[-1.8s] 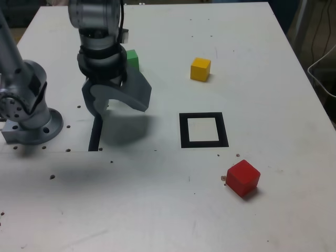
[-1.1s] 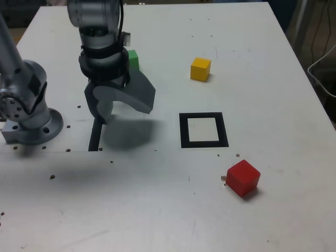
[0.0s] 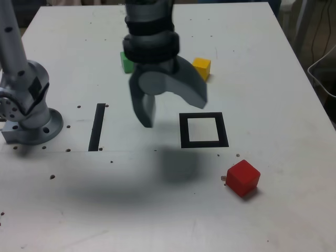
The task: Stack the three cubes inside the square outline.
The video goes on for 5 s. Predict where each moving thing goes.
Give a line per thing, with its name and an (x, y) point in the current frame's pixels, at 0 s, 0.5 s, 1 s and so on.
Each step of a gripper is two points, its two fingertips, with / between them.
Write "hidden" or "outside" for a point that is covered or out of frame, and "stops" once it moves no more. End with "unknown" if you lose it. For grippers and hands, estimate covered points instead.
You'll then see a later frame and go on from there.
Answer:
red cube: (243, 178) (243, 178) (243, 178) (243, 178) (243, 178) (243, 179) (239, 175) (233, 167) (217, 148) (199, 126) (198, 117)
gripper: (206, 121)/(155, 121) (235, 133)/(180, 140) (251, 148)/(199, 156) (264, 156)/(216, 166) (265, 170)/(224, 182) (255, 180)/(227, 188) (251, 180)/(231, 187) (238, 170)/(222, 175) (223, 148)/(205, 150) (204, 130)/(187, 130) (206, 121)/(190, 122)

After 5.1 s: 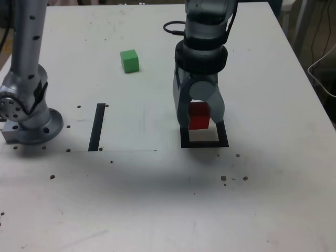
red cube: (198, 115) (202, 124) (205, 125) (203, 123) stops
gripper: (206, 121)/(190, 122) (210, 130)/(193, 130) (214, 131)/(197, 131) (221, 129)/(195, 128) (234, 122)/(189, 121) (225, 113)/(179, 110) (225, 107)/(178, 100) (211, 82)/(169, 73) (215, 67)/(178, 60) (210, 75)/(183, 69) (206, 77)/(188, 73)

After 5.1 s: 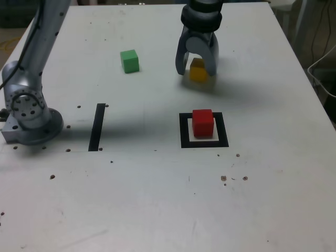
yellow cube: (199, 70) (196, 71) (195, 73) (196, 75) (196, 77) (196, 90) (202, 96) (205, 106) stops
gripper: (204, 77)/(188, 73) (201, 75)/(191, 73) (200, 71)/(191, 69) (199, 73)/(189, 71) (198, 81)/(190, 80) (198, 94)/(189, 93) (203, 100)/(194, 99) (205, 110)/(197, 109) (230, 113)/(194, 110) (238, 106)/(191, 103) (222, 84)/(173, 82)

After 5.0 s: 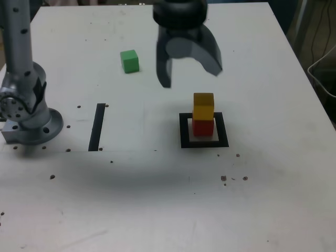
green cube: (130, 61) (130, 61) (130, 61) (130, 61) (130, 61) (130, 61) (131, 60) (135, 57) (139, 53) (154, 45) (167, 49)
gripper: (219, 82)/(171, 80) (190, 58)/(147, 57) (173, 43)/(134, 47) (146, 43)/(111, 46) (145, 58)/(114, 59) (141, 61)/(119, 62) (141, 68)/(122, 68) (135, 61)/(129, 61) (138, 56)/(133, 56) (158, 43)/(152, 43) (167, 50)/(161, 50)

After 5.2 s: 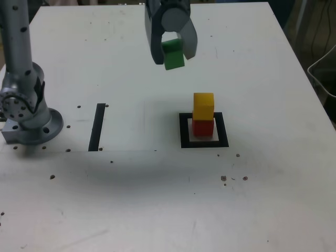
green cube: (173, 54) (183, 65) (192, 77) (197, 82) (200, 85) (202, 87) (202, 89) stops
gripper: (172, 58)/(165, 58) (192, 69)/(185, 69) (194, 80)/(187, 80) (195, 86)/(188, 85) (198, 87)/(191, 86) (200, 90)/(193, 89) (228, 95)/(191, 91) (235, 94)/(187, 88) (230, 91)/(181, 85) (214, 93)/(164, 87) (174, 88)/(123, 81)

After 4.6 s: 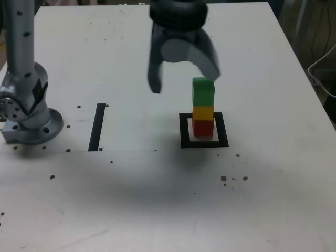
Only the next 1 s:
gripper: (210, 91)/(160, 85) (166, 91)/(116, 84) (127, 113)/(79, 103)

